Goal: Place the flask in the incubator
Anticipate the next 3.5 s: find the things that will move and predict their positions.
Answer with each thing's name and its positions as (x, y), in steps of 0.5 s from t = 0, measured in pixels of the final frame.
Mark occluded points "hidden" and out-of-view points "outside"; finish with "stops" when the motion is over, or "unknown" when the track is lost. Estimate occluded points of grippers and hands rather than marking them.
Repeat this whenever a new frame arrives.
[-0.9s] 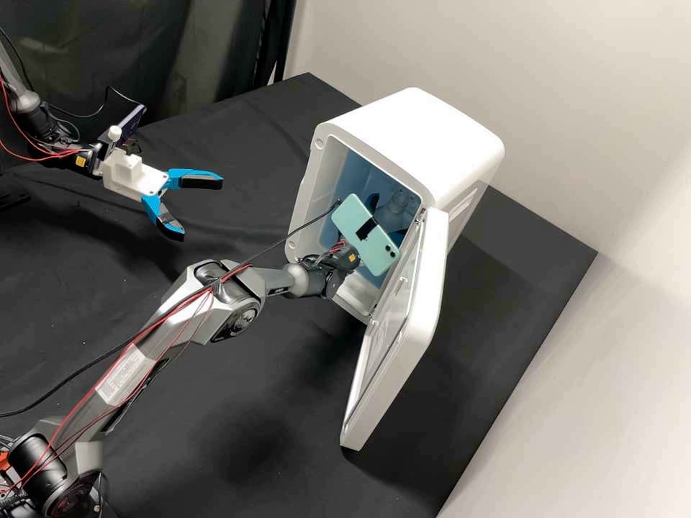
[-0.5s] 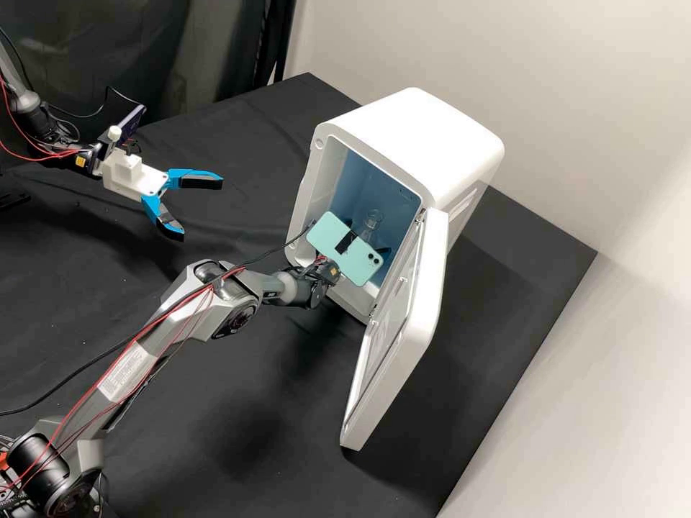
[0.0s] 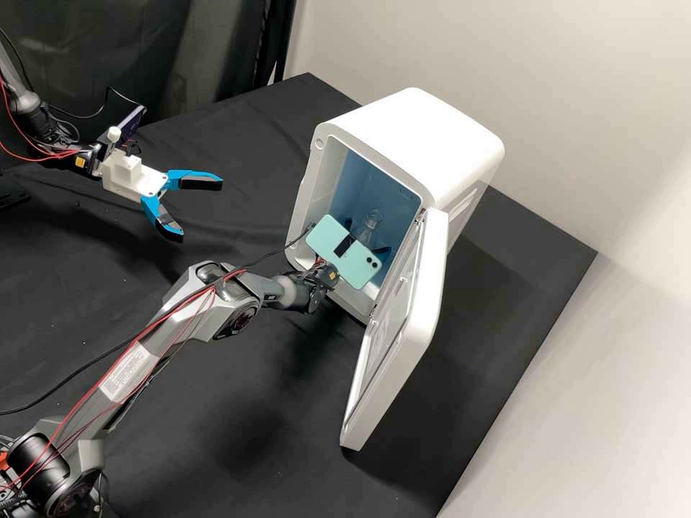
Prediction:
robot's right gripper: (366, 260) (369, 262) (368, 264) (367, 270) (372, 273) (373, 272) (363, 260) (323, 268)

